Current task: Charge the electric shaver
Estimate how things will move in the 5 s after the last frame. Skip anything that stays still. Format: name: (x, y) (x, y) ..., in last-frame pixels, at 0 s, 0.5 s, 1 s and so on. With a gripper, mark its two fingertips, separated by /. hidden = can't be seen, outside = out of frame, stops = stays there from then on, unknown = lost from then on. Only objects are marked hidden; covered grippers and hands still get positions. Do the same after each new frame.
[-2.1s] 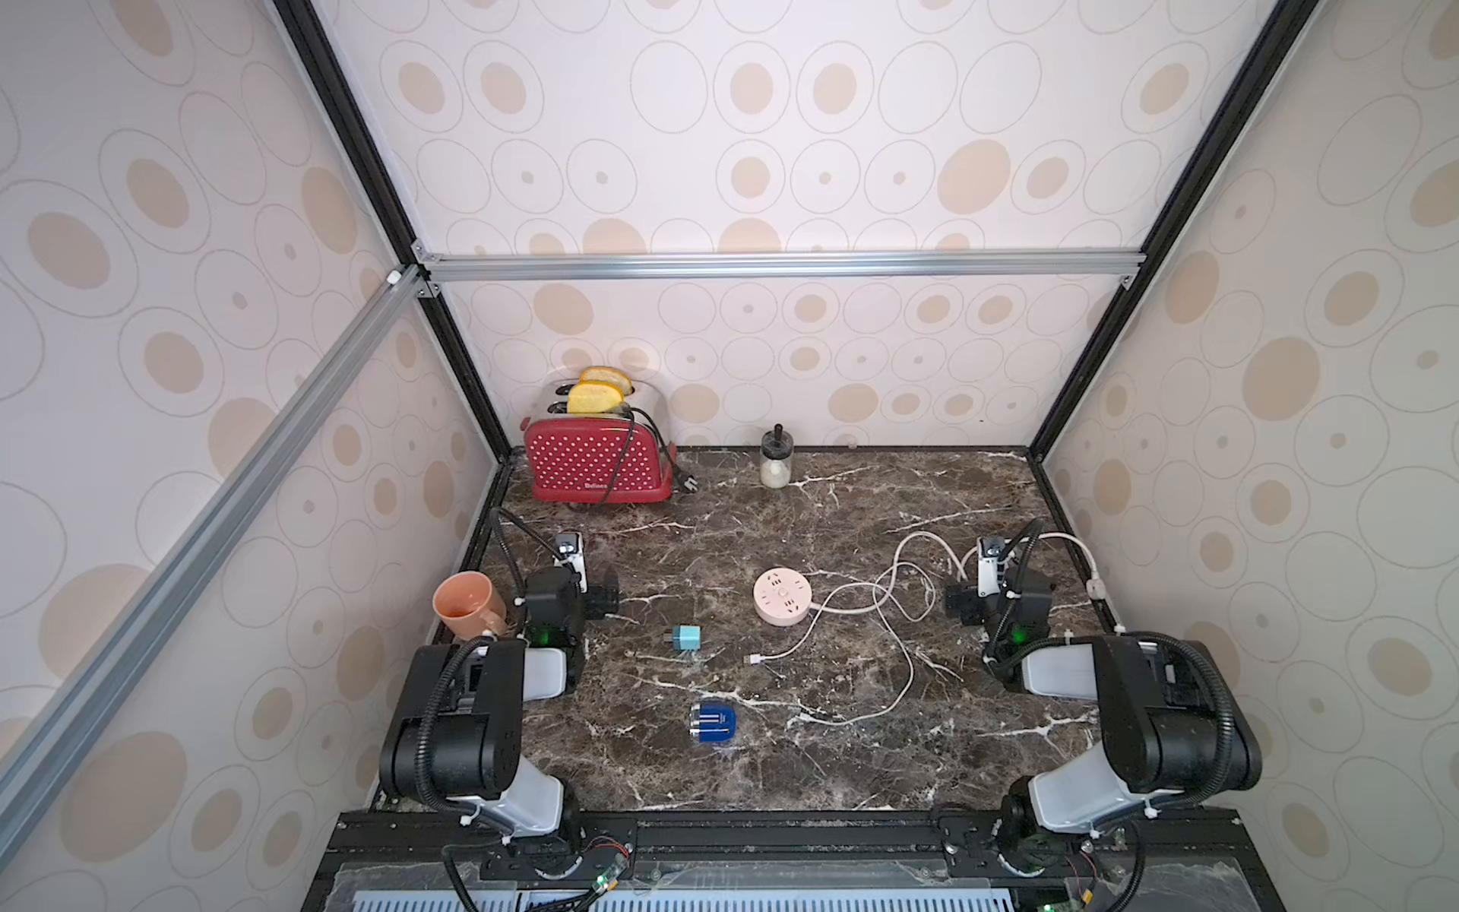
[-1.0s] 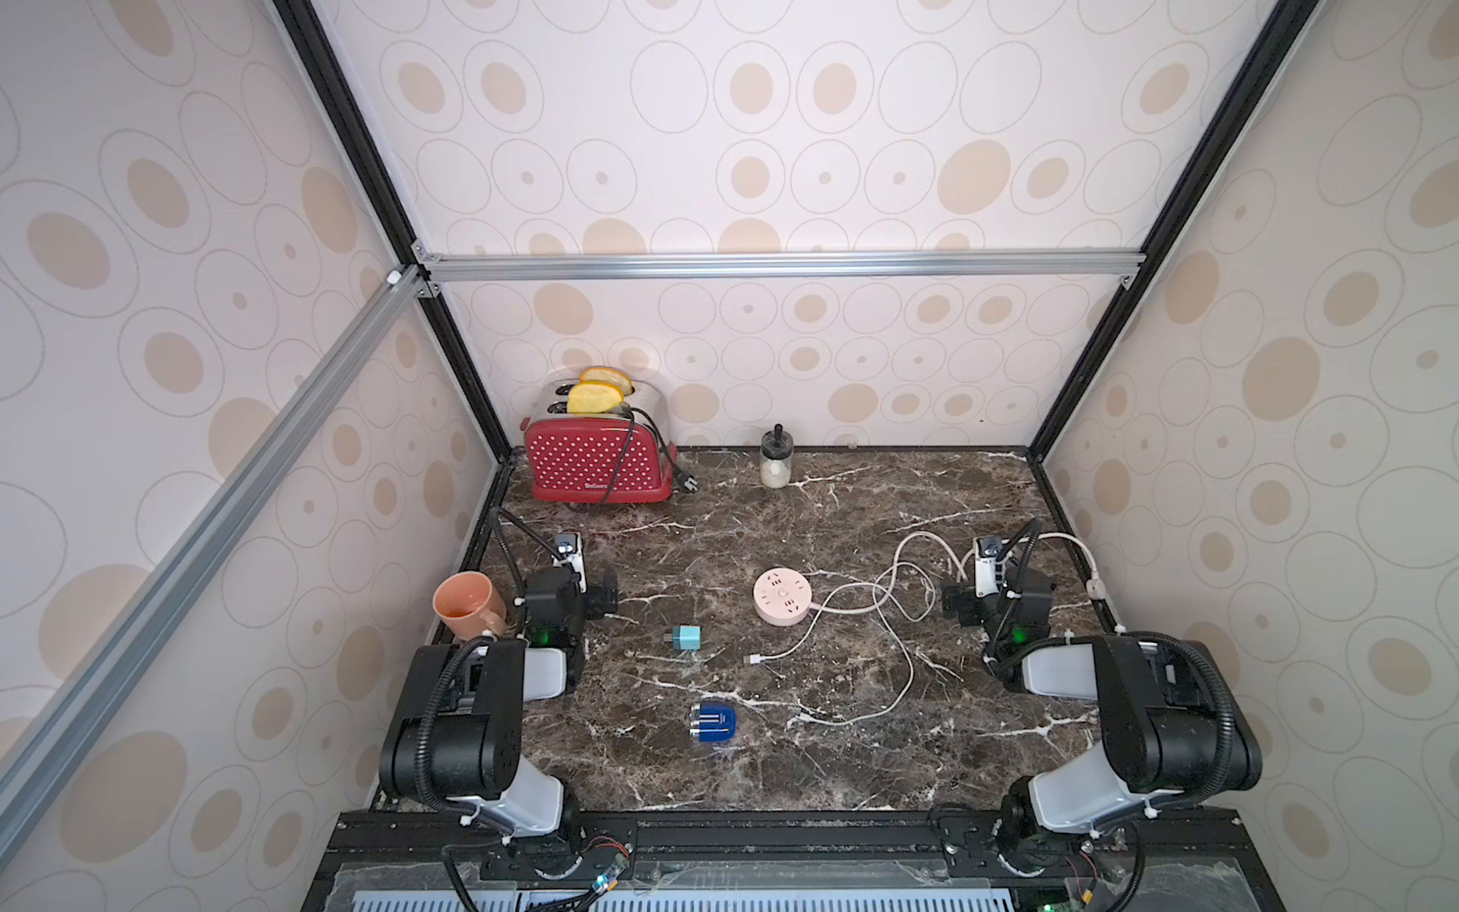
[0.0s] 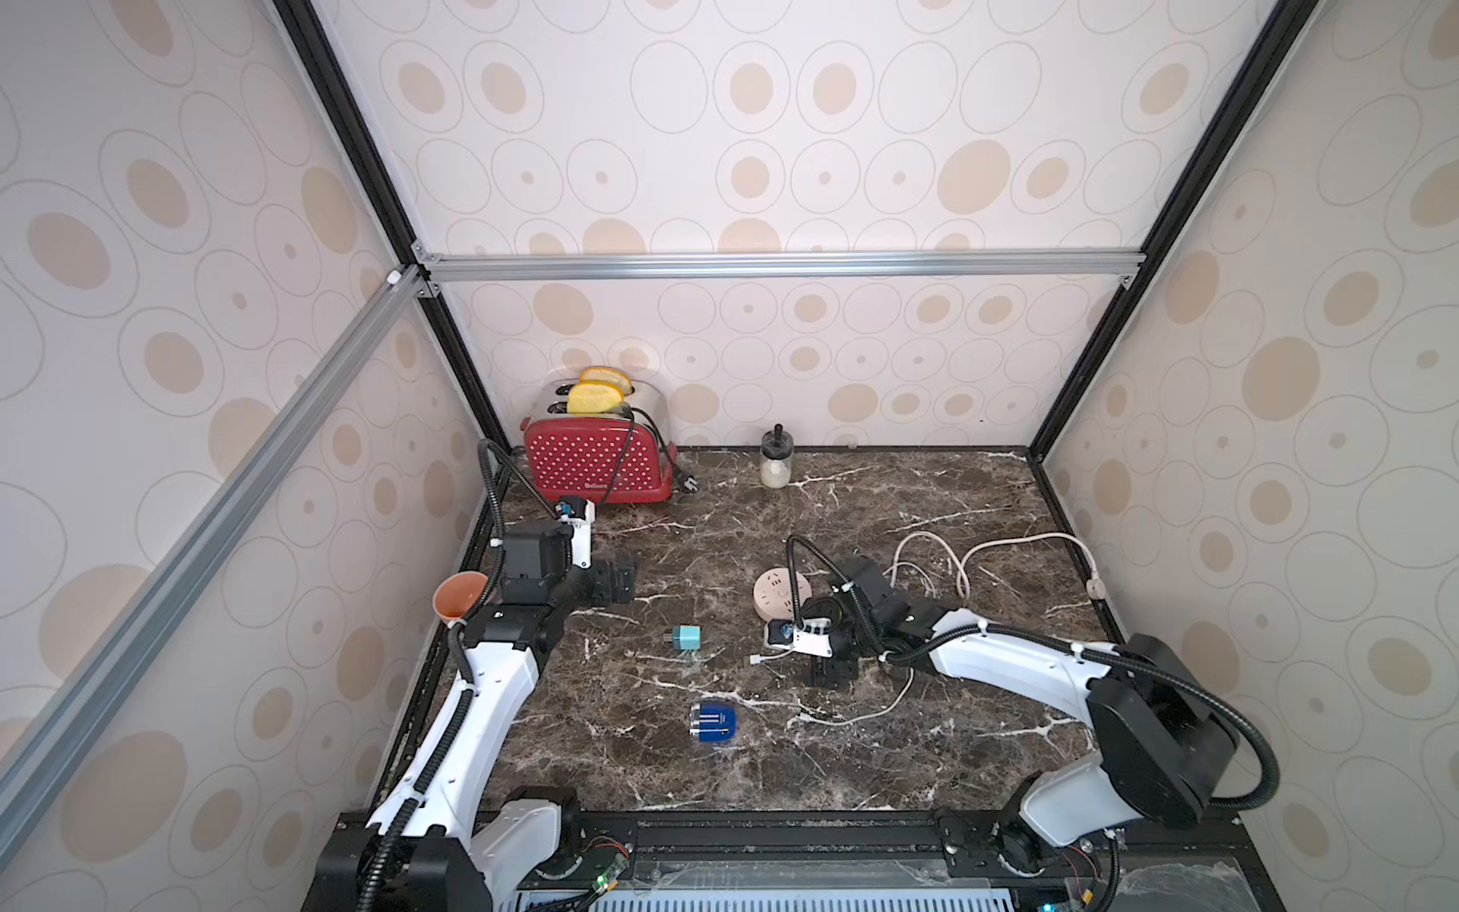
left gripper: (627, 565)/(631, 591) (627, 579)/(629, 606) (638, 578)/(642, 602) (678, 577)/(686, 594) (751, 588)/(755, 600) (778, 596)/(780, 606) stops
right gripper: (809, 657)/(812, 679) (776, 655)/(780, 673) (768, 647)/(769, 655) (780, 630)/(780, 637) (792, 610)/(790, 616) stops

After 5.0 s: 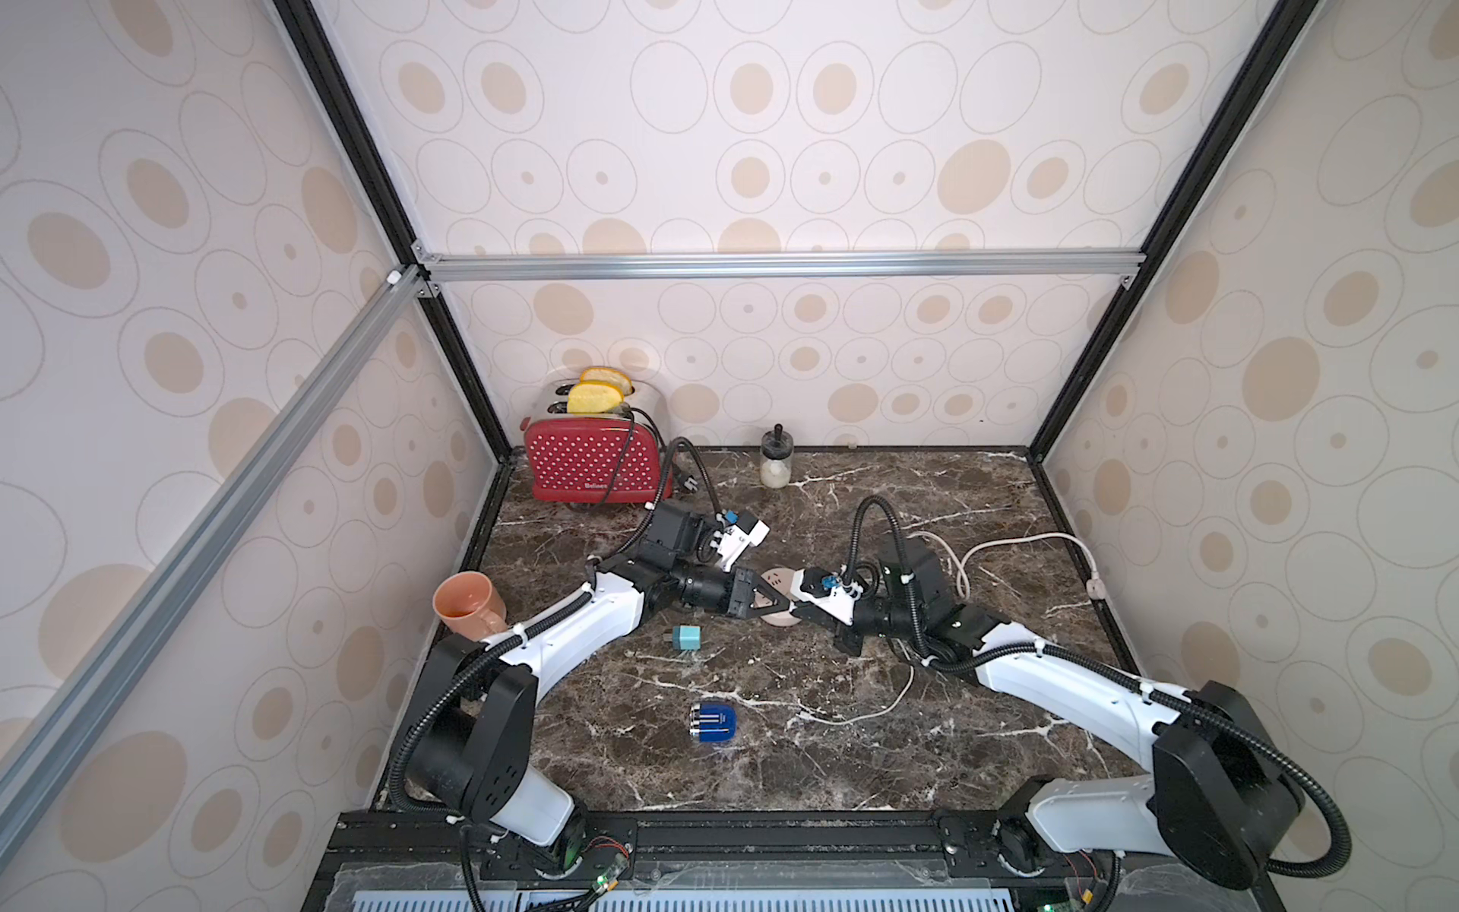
left gripper: (789, 600)/(789, 606) (716, 581)/(723, 593) (746, 590)/(750, 599) (779, 593)/(781, 602) (789, 593)/(789, 600) stops

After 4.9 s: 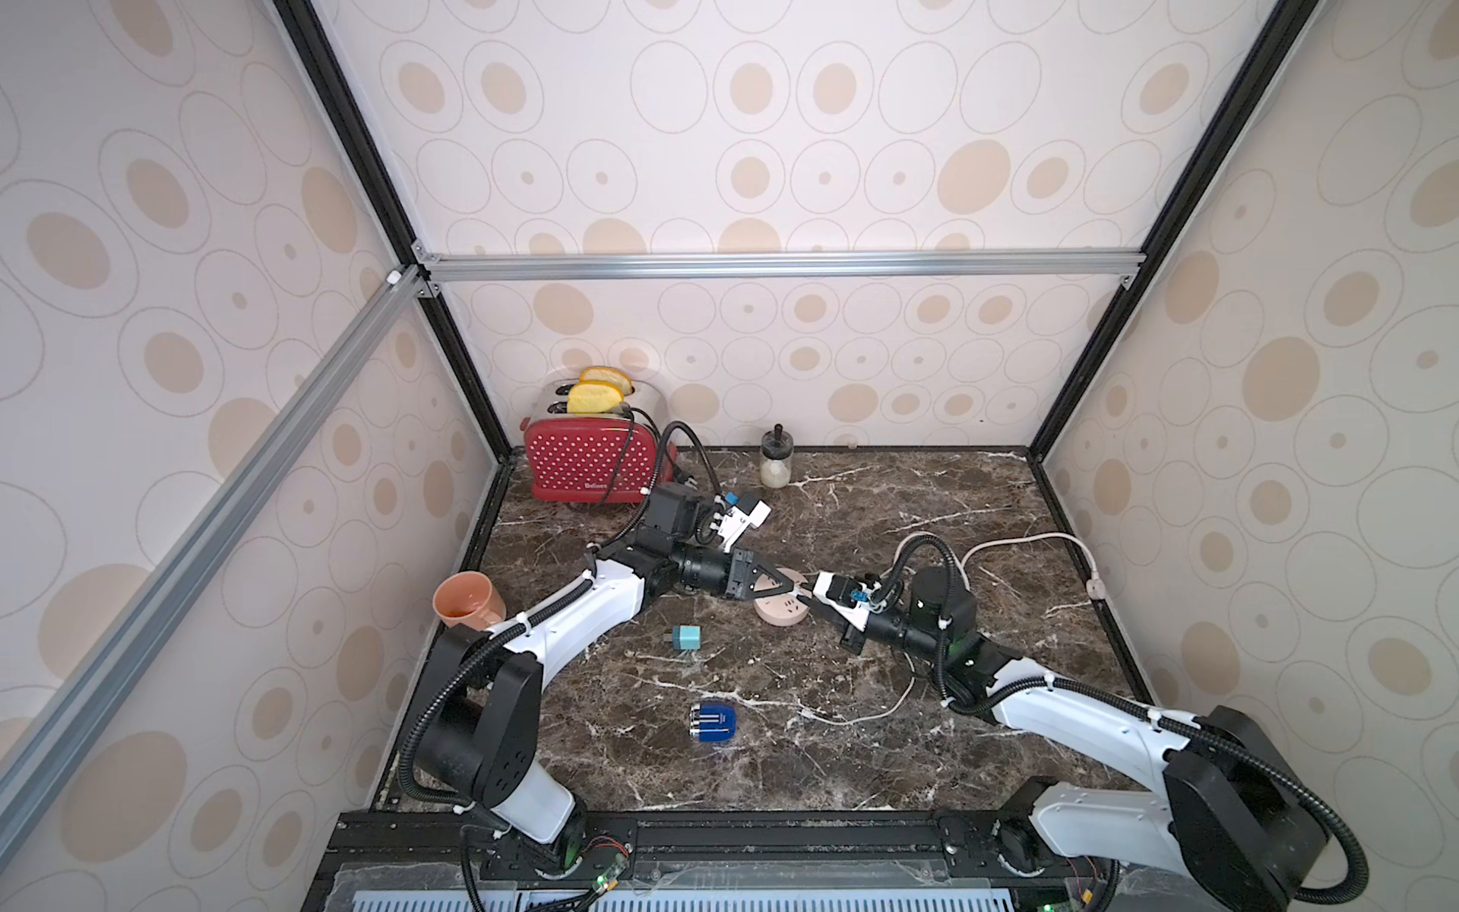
teal USB charger block: (689, 636) (689, 636) (689, 636) (689, 636) (689, 636) (689, 636) (694, 630) (700, 625) (729, 616) (748, 622) (750, 630)
left gripper: (796, 584)/(796, 591) (796, 584)/(796, 591) (796, 586)/(798, 597) (718, 579)/(725, 593) (668, 641)/(663, 666) (686, 634)/(682, 657) (693, 626)/(688, 647) (700, 619)/(695, 638) (729, 607)/(725, 625) (746, 613)/(741, 632) (748, 621)/(743, 639)
right gripper: (800, 593)/(798, 600) (800, 593)/(798, 600) (807, 584)/(804, 591) (821, 581)/(818, 588) (823, 595)/(821, 602) (825, 595)/(823, 602) (826, 595)/(824, 602) (827, 595)/(825, 602) (824, 595)/(822, 602) (812, 617)/(812, 624) (798, 624)/(798, 631)

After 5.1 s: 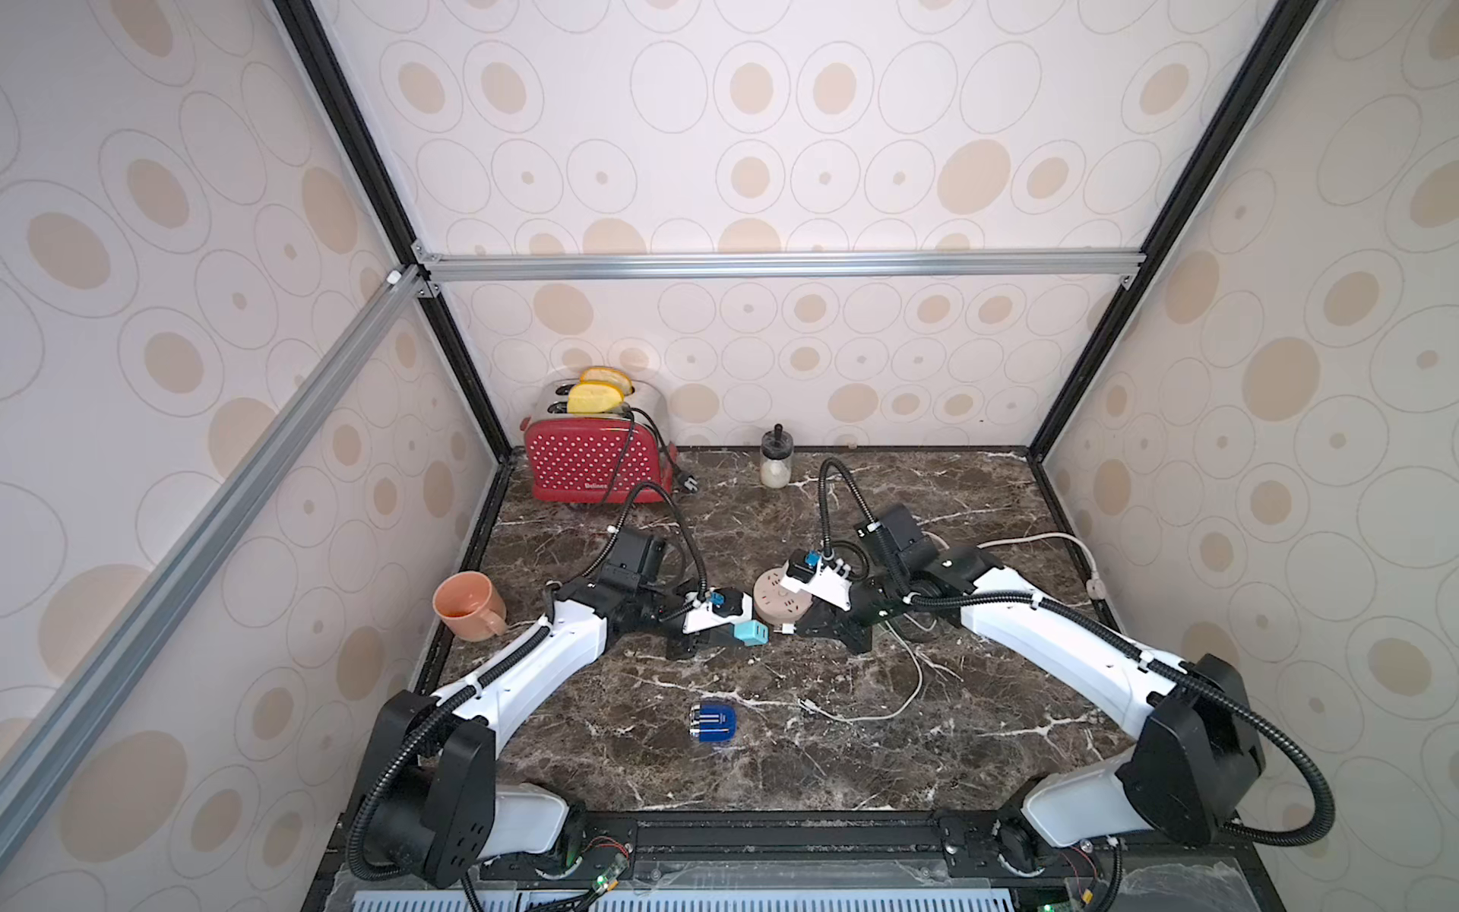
teal USB charger block: (750, 632) (749, 632) (748, 631) (750, 629) (750, 629) (750, 629) (748, 625) (748, 621) (751, 630) (761, 657) (759, 663)
left gripper: (748, 622)/(743, 641) (746, 622)/(742, 641) (746, 622)/(741, 640) (748, 620)/(743, 638) (748, 620)/(743, 638) (747, 620)/(743, 638) (745, 616)/(741, 634) (745, 612)/(741, 630) (749, 621)/(743, 639) (761, 648)/(752, 666) (762, 652)/(752, 670)
right gripper: (796, 625)/(796, 632) (792, 631)/(792, 638) (788, 636)/(788, 643) (786, 635)/(786, 642) (784, 631)/(784, 638) (784, 629)/(784, 636) (784, 626)/(784, 633) (782, 622)/(782, 629) (790, 619)/(790, 626) (821, 606)/(819, 613) (821, 604)/(821, 611)

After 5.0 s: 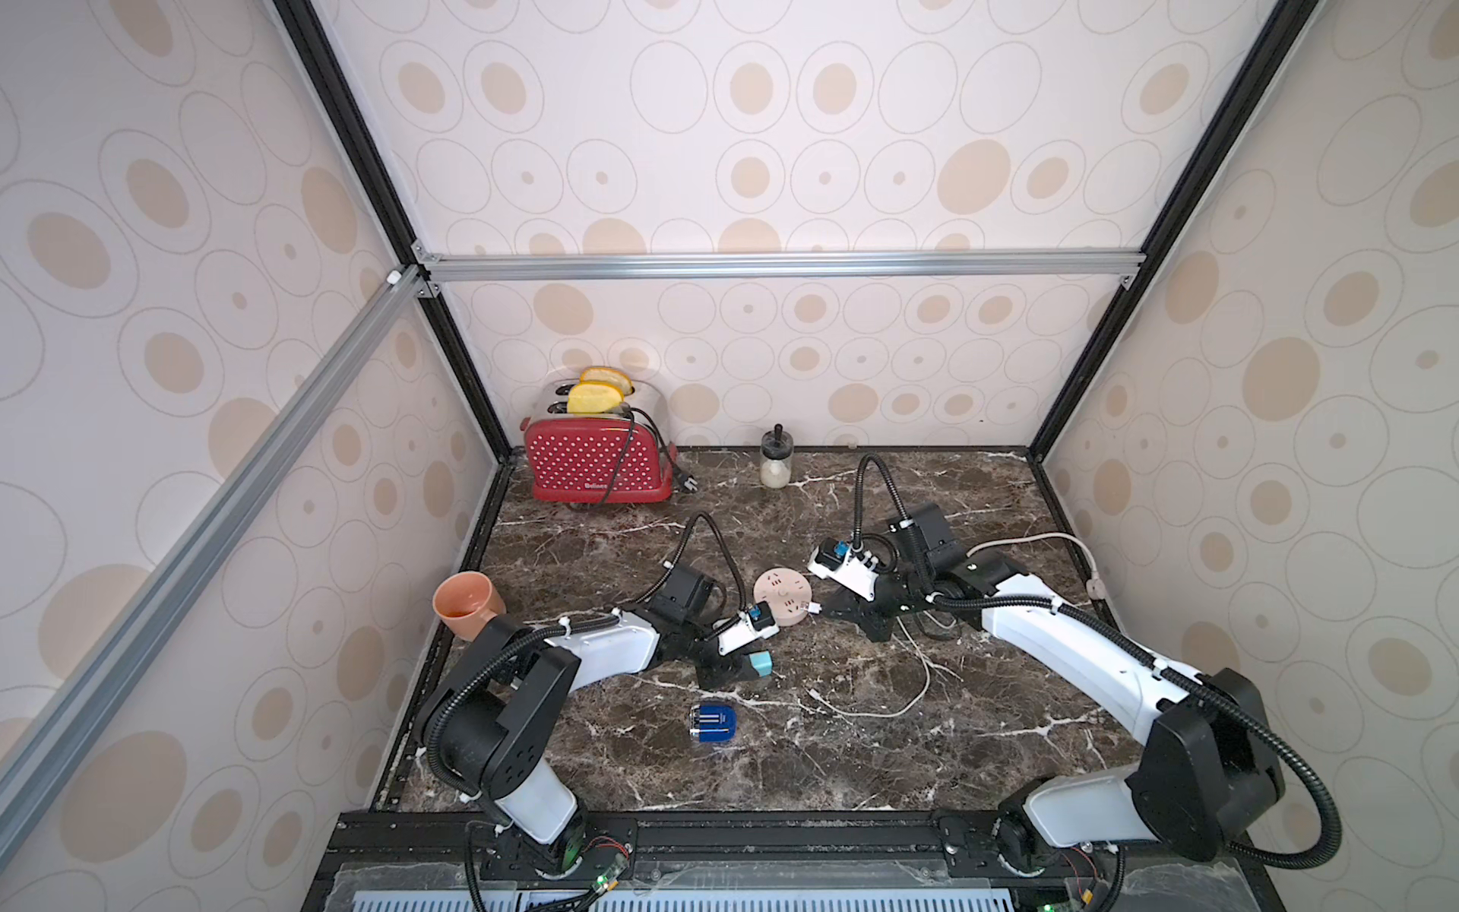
teal USB charger block: (759, 663) (761, 659) (766, 659) (766, 627) (770, 641) (765, 642) (762, 641) stops
left gripper: (761, 652)/(752, 670) (764, 650)/(755, 668) (766, 650)/(757, 668) (764, 618)/(757, 636) (768, 632)/(761, 648) (763, 633)/(756, 650) (759, 632)/(752, 650) stops
right gripper: (821, 604)/(821, 611) (823, 604)/(823, 611) (828, 611)/(828, 618) (821, 629)/(821, 636) (802, 625)/(802, 632) (802, 634)/(802, 641) stops

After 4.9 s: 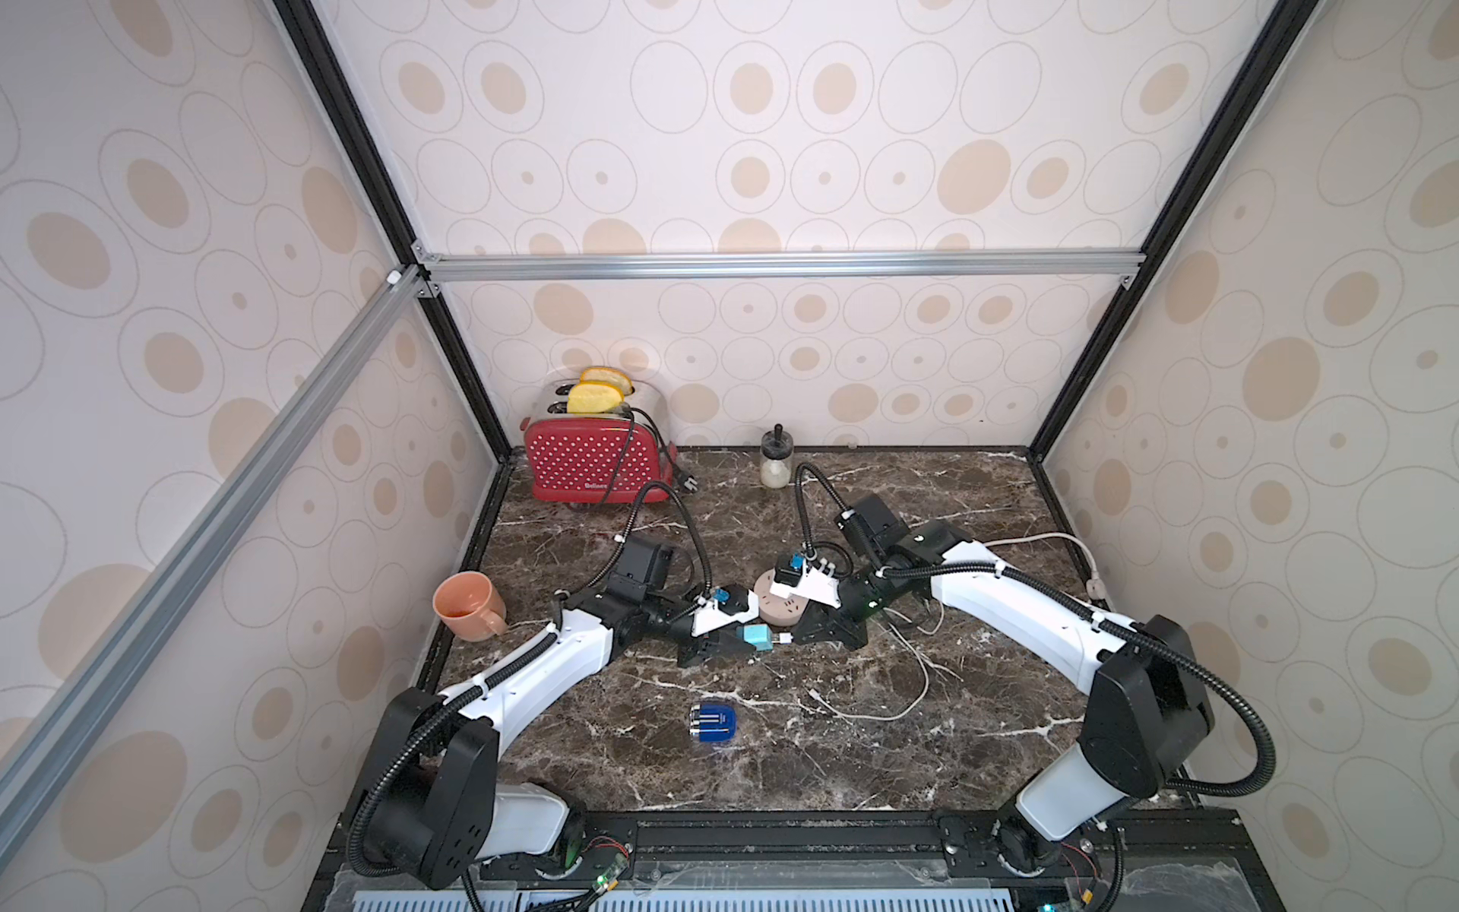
teal USB charger block: (757, 634) (759, 630) (759, 627) (757, 625) (757, 620) (757, 599) (757, 595) (755, 589) (757, 583) (764, 585) (782, 595)
left gripper: (755, 625)/(750, 643) (757, 621)/(750, 640) (757, 618)/(750, 636) (755, 616)/(750, 634) (755, 611)/(750, 630) (755, 590)/(752, 608) (755, 586)/(754, 602) (752, 580)/(755, 598) (752, 574)/(755, 592) (742, 580)/(745, 602) (716, 600)/(718, 634)
right gripper: (791, 634)/(791, 641) (790, 630)/(790, 637) (787, 627)/(787, 634) (782, 621)/(782, 630) (795, 610)/(784, 634) (766, 598)/(765, 615) (753, 589)/(751, 605) (750, 580)/(748, 596) (751, 576)/(750, 590) (759, 577)/(757, 591) (777, 584)/(775, 600)

